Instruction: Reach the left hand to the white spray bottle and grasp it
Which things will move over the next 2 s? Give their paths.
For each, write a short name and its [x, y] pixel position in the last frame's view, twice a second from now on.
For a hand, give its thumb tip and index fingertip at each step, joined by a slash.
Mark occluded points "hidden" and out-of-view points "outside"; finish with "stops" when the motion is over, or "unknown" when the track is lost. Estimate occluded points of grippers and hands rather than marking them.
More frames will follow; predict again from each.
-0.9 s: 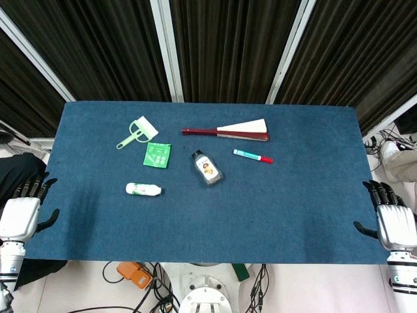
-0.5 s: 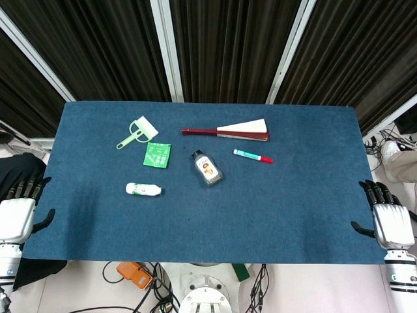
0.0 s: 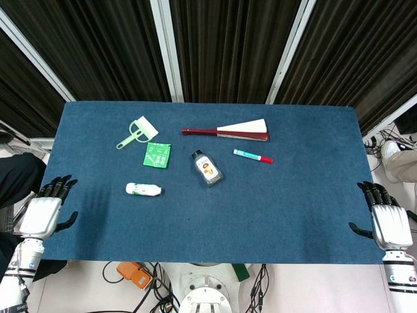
left robot hand: [76, 212]/[77, 181] [126, 205]/[133, 174] [137, 199]/[144, 177] [139, 196]/[145, 179] [139, 194]/[143, 179]

